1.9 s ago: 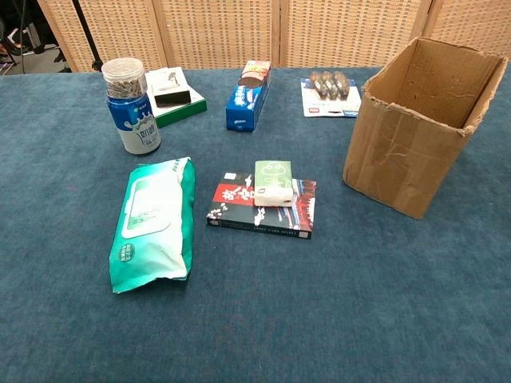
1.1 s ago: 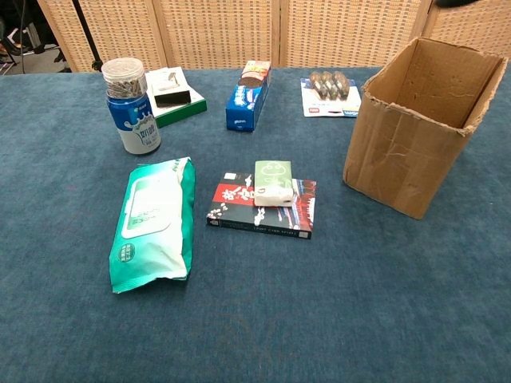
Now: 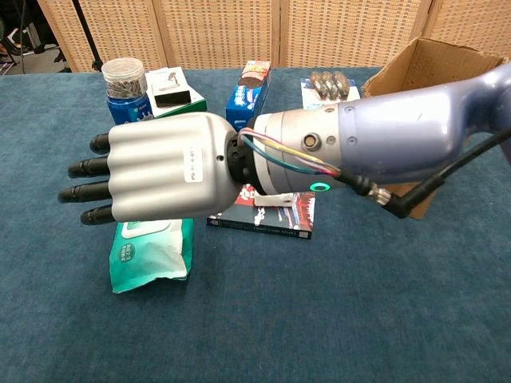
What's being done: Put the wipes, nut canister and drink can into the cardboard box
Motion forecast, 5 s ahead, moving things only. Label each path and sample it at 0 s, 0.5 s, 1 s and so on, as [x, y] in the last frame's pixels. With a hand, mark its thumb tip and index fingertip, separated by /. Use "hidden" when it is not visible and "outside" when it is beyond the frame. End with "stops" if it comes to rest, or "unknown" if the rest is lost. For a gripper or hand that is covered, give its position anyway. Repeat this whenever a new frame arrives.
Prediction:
green wet wipes pack: [154, 223] [154, 223] [157, 225] [155, 206] [158, 57] hidden [423, 2] [418, 48] [435, 53] [445, 74] [426, 110]
right robot hand: [204, 203]/[82, 219] [192, 209]/[82, 221] [191, 214]/[108, 226] [190, 201]/[117, 211] [204, 51]/[117, 35] outside [463, 1]/[399, 0] [454, 53]/[390, 24] [471, 54]/[405, 28] [490, 64]/[424, 34] outside

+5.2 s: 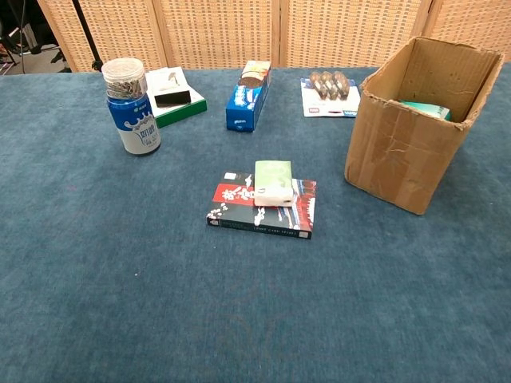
clear plastic canister: [125, 79] [125, 79] [125, 79] [125, 79] [123, 79] [126, 68] [157, 118] [205, 215] [248, 287] stops
left robot hand: outside outside [23, 73]/[60, 0] [92, 86]/[130, 28] [110, 94]/[137, 55] [113, 85]/[138, 50] [138, 136]/[177, 101] [176, 233]/[236, 199] [216, 299]/[285, 269] [217, 289]/[323, 233] [70, 133]/[140, 39]

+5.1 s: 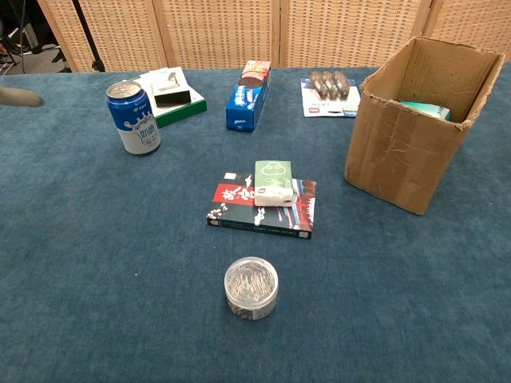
clear plastic canister: [252, 288] [252, 288] [252, 288] [252, 288] [252, 288] [256, 289] [271, 210] [297, 24] [412, 12] [433, 52] [414, 105]
right robot hand: outside outside [455, 230]/[332, 176] [344, 327]/[203, 292] [304, 312]/[182, 285] [299, 294]/[211, 274] [297, 220]/[240, 198] [318, 45]/[269, 7] [428, 30]/[392, 4] [463, 49]/[424, 17] [487, 10]/[447, 0]

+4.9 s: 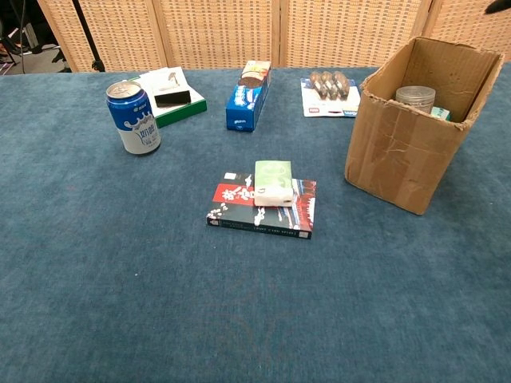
blue and white drink can: [133, 117] [133, 117] [133, 117] [133, 117] [134, 117] [138, 101] [181, 125] [247, 196] [270, 257] [277, 258] [279, 259]
left robot hand: outside outside [61, 110]/[103, 41] [102, 125]/[138, 63] [130, 127]/[150, 92] [136, 114]/[154, 81] [173, 143]/[204, 105] [232, 220]/[280, 179] [245, 270]/[307, 222] [193, 204]/[290, 106] [38, 111]/[88, 0]

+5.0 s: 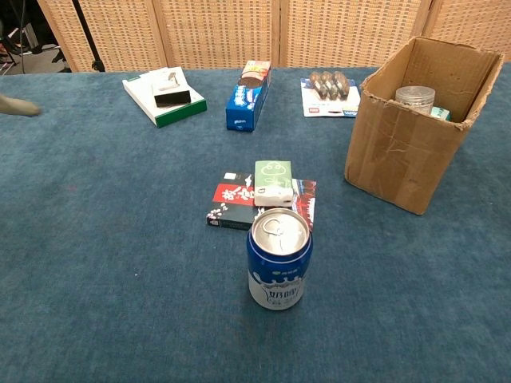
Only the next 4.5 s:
blue and white drink can: [279, 259] [279, 259] [279, 259] [279, 259] [270, 260] [262, 120] [381, 9] [432, 45] [408, 94] [397, 112]
right robot hand: outside [509, 191]/[414, 128] [404, 284]/[270, 220] [335, 297]/[201, 238] [299, 284]/[220, 251] [285, 147]/[221, 103] [414, 9]/[365, 6] [446, 59]/[404, 26] [473, 82]/[402, 7] outside

